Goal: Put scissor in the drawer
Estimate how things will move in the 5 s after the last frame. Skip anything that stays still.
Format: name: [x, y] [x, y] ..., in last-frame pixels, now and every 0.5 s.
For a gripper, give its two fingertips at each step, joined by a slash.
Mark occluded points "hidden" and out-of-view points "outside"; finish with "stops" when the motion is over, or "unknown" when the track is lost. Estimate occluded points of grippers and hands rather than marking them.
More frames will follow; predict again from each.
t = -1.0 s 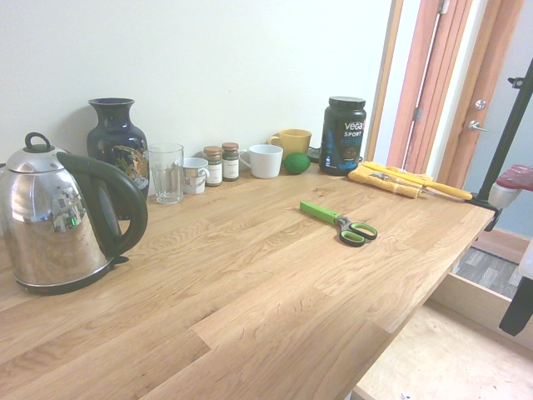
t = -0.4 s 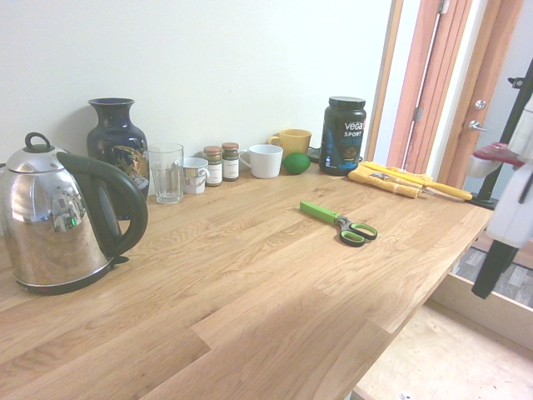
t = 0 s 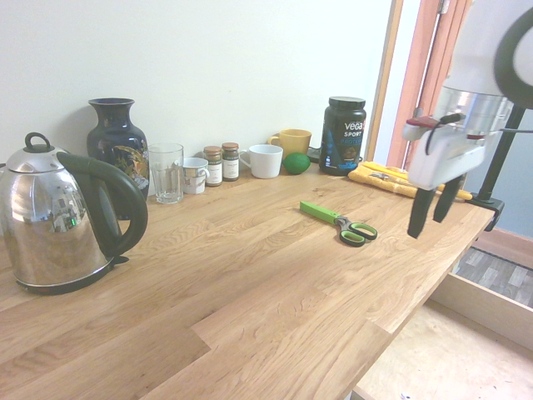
green and black scissors: [341, 224] [341, 224] [341, 224] [341, 224] [341, 224] [341, 224] [341, 224] [341, 226] [342, 223] [353, 207] [380, 196]
robot gripper: [413, 236]/[438, 221] [361, 218]/[387, 206] [336, 217]/[361, 204] [335, 223]/[360, 211] [335, 230]/[359, 218] [335, 234]/[357, 222] [337, 233]/[353, 224] [339, 230]/[349, 225] [340, 225]/[350, 220] [351, 209]/[360, 204] [376, 200]/[385, 195]

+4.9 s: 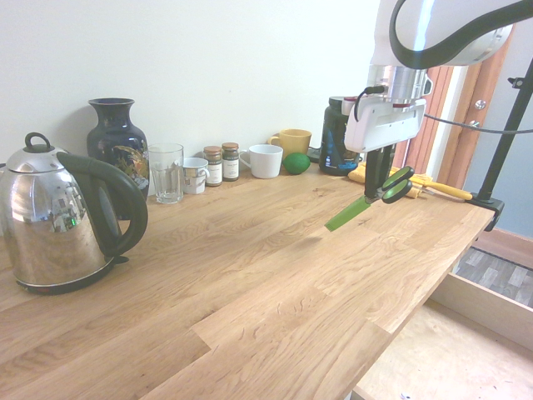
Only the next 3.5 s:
green and black scissors: [374, 197] [405, 191] [480, 209] [528, 268] [526, 334] [515, 358] [501, 376] [490, 382]
robot gripper: [370, 201]/[379, 196] [401, 196]/[410, 191] [475, 215]/[484, 208] [529, 270]/[531, 262] [525, 338]/[531, 329] [516, 361]/[523, 354] [503, 380]/[512, 369] [493, 387]/[504, 371]

